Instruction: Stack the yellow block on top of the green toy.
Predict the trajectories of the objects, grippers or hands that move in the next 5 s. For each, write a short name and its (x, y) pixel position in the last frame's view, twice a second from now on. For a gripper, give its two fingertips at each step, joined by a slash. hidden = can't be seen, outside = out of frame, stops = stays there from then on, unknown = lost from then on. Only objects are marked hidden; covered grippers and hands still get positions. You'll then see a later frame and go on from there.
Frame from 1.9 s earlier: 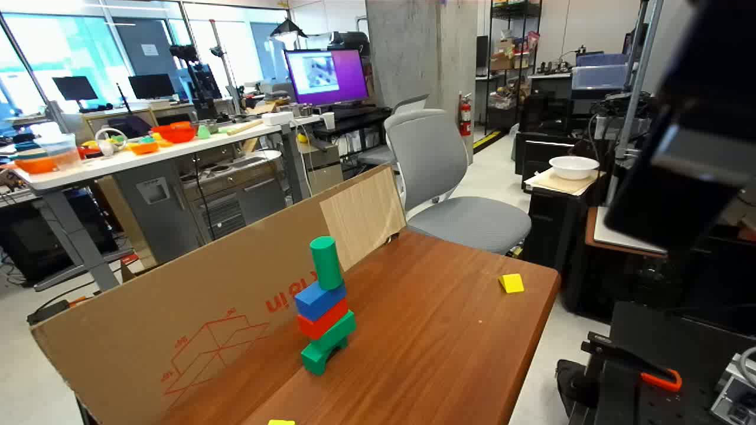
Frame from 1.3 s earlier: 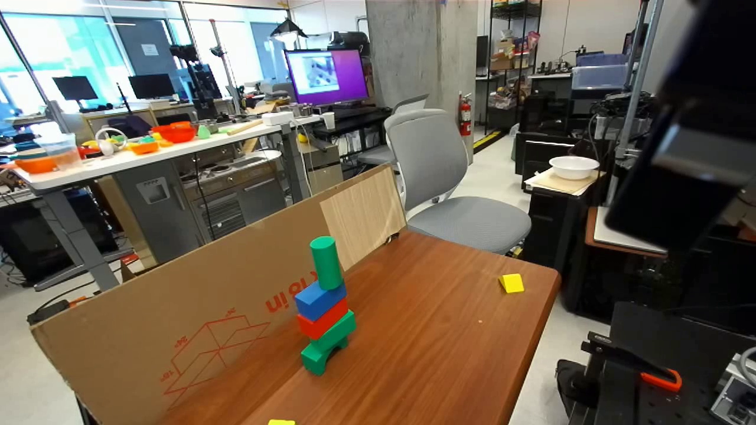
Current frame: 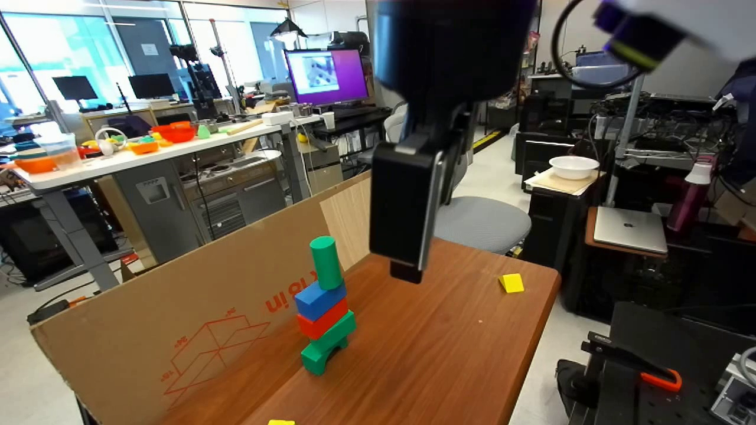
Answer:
yellow cube block: (281, 424) (281, 424) (281, 424) (281, 424) (281, 424) (281, 424) (281, 424) (281, 424) (284, 422) (289, 413) (290, 394)
gripper: (438, 202)/(410, 272) (337, 261)/(318, 342) (282, 303)/(261, 389) (284, 351)/outside (285, 367)/outside (295, 379)/outside (298, 391)/outside (299, 393)/outside (309, 394)/outside (313, 416)/outside (309, 416)/outside

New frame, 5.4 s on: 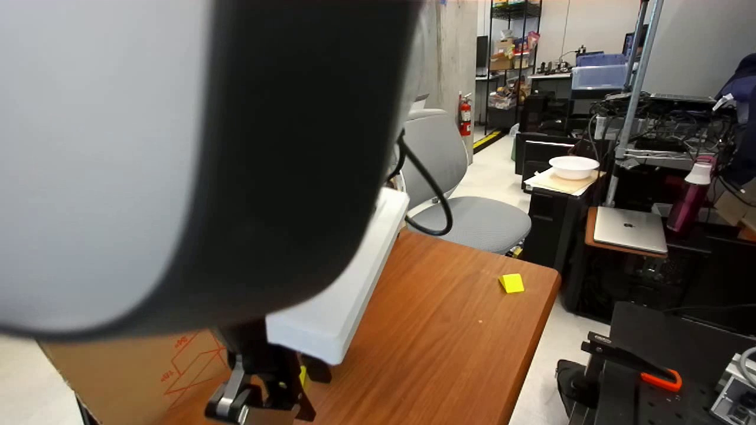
yellow cube block: (291, 379) (299, 269) (317, 179) (347, 152) (312, 176) (279, 199) (274, 211) (283, 220) (304, 231) stops
gripper: (320, 383)/(306, 416) (328, 267)/(302, 291) (355, 178)/(329, 189) (378, 159)/(354, 167) (341, 183)/(316, 191) (303, 208)/(277, 217) (302, 217)/(275, 227) (309, 227)/(283, 238) (330, 237)/(304, 248) (334, 231)/(308, 242) (332, 238)/(307, 249)

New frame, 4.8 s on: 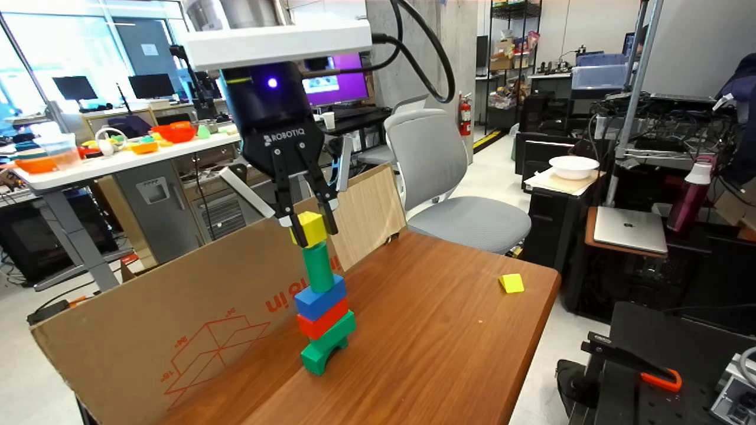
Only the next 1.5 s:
gripper: (333, 233)/(308, 244) (334, 236)/(296, 252) (333, 218)/(258, 252) (371, 187)/(294, 227)

